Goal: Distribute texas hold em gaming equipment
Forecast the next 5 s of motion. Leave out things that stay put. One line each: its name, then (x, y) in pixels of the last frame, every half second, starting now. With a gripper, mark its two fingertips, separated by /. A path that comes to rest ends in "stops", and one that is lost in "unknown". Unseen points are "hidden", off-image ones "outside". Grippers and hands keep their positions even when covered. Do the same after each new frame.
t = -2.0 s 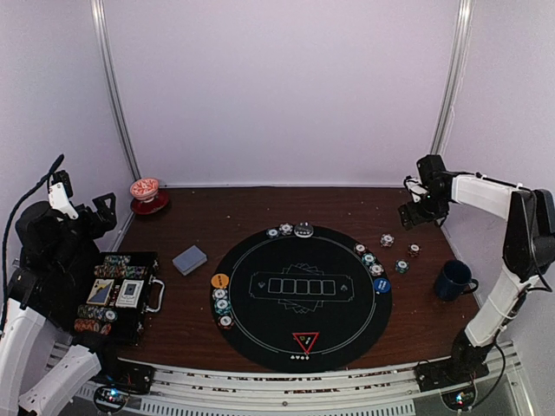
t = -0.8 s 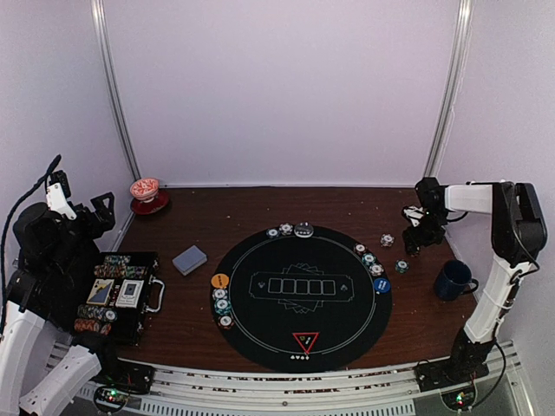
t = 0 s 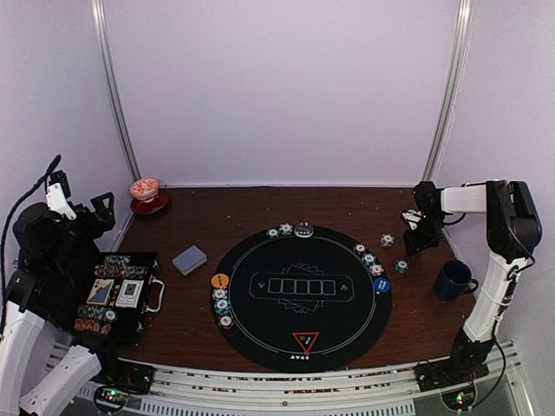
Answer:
right gripper: (409, 254)/(418, 251) (409, 253)/(418, 251) (411, 238)/(419, 238) (332, 211)/(342, 217) (257, 228)/(269, 235) (250, 240)/(264, 249) stops

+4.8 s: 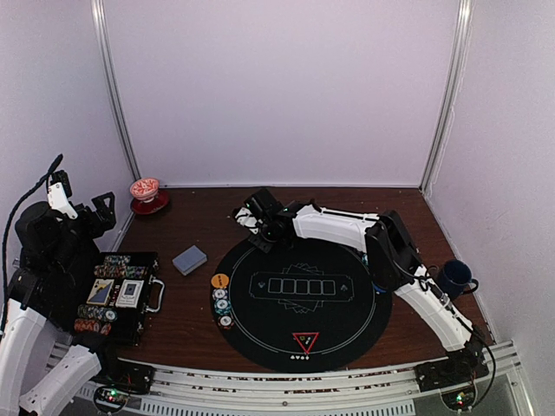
left gripper: (94, 199)/(112, 194) (94, 199)/(112, 194) (94, 199)/(112, 194) (94, 199)/(112, 194) (95, 199)/(113, 194) (104, 201)/(122, 197) (130, 208)/(144, 206) (162, 218)/(172, 214) (186, 236)/(196, 233) (194, 253)/(205, 251) (194, 259)/(206, 258)
right gripper: (251, 241)/(265, 250) (251, 241)/(266, 250) (247, 243)/(264, 252) (245, 244)/(262, 253) (241, 235)/(258, 246) (258, 226)/(276, 241) (304, 238)/(323, 254) (307, 236)/(325, 252) (306, 233)/(322, 249) (304, 231)/(320, 248) (301, 230)/(318, 249)

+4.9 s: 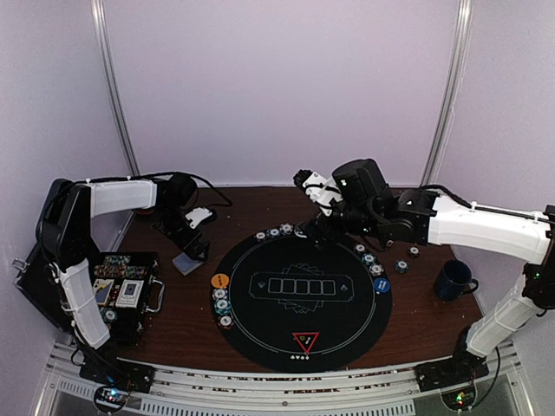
left gripper: (194, 258)/(206, 257) (193, 262)/(206, 260) (193, 266)/(206, 261) (193, 267)/(206, 261) stops
right gripper: (302, 230)/(318, 249) (299, 230)/(317, 250) (297, 232)/(315, 252) (297, 232)/(315, 252) (297, 234)/(314, 254) (297, 236)/(313, 256) (296, 237)/(312, 257) (295, 238)/(310, 257) stops

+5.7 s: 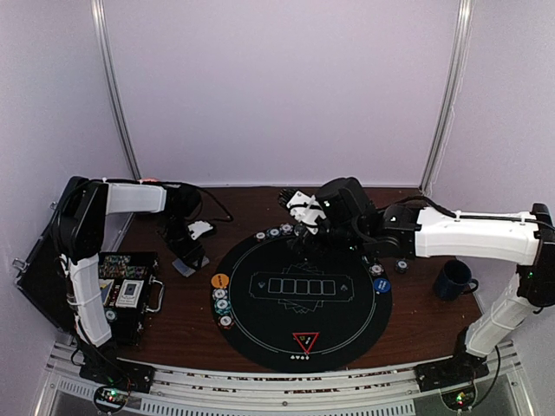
blue-backed deck of cards: (191, 262) (191, 261) (192, 258) (211, 256) (234, 255) (251, 255) (261, 257) (262, 259) (262, 263) (265, 262) (269, 259)
left gripper: (196, 270)/(201, 259) (196, 268)/(201, 258) (198, 265)/(203, 256) (216, 264)/(221, 254) (238, 264)/(243, 252) (255, 264)/(260, 251) (265, 265)/(270, 252) (265, 267)/(271, 254) (266, 271)/(271, 258) (263, 273)/(272, 262) (258, 276)/(273, 267)
right gripper: (290, 244)/(305, 260) (284, 245)/(299, 260) (281, 234)/(298, 249) (276, 235)/(291, 248) (273, 239)/(286, 250) (271, 241)/(282, 250) (269, 248)/(279, 256) (267, 251)/(277, 260) (268, 255)/(277, 263) (270, 255)/(277, 263) (273, 252)/(279, 260)

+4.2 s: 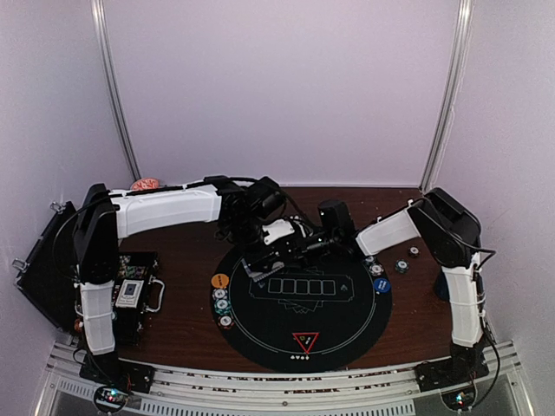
blue-backed deck of cards: (263, 264) (267, 261) (273, 254) (289, 257) (296, 276) (293, 276) stops
left gripper: (266, 272)/(271, 259) (261, 275)/(272, 264) (249, 270)/(266, 260) (214, 255)/(230, 237) (190, 257)/(204, 234) (189, 259)/(202, 236) stops
right gripper: (268, 257)/(277, 264) (271, 254)/(278, 261) (277, 247)/(282, 254) (291, 250)/(294, 253) (297, 273)/(299, 276) (292, 279)/(296, 283) (291, 281)/(295, 285) (289, 279)/(294, 283) stops

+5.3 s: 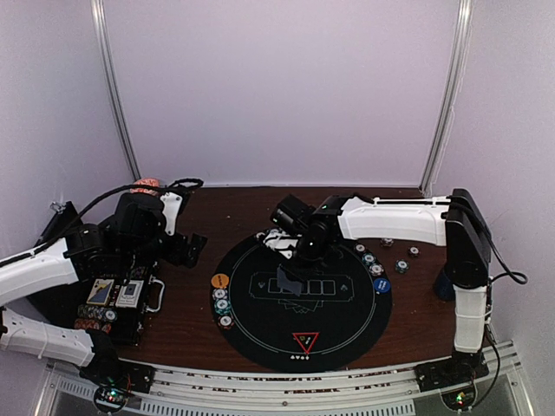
blue-backed deck of cards: (290, 278) (290, 278) (294, 275) (295, 275) (295, 276) (292, 274) (293, 258) (296, 247) (295, 254) stops
left gripper: (192, 263)/(206, 239) (195, 266)/(209, 242) (221, 283)/(233, 259) (228, 289)/(239, 269) (235, 292)/(248, 270) (237, 293)/(250, 270) (250, 293)/(263, 274) (269, 292)/(281, 277) (283, 289)/(294, 275) (289, 288)/(299, 273) (289, 288)/(300, 272)
right gripper: (289, 276)/(294, 279) (288, 275)/(293, 279) (294, 271)/(298, 274) (294, 270)/(298, 274) (292, 277)/(298, 280) (290, 275)/(295, 278) (295, 257)/(298, 261) (300, 244)/(303, 247) (299, 247)/(302, 252) stops

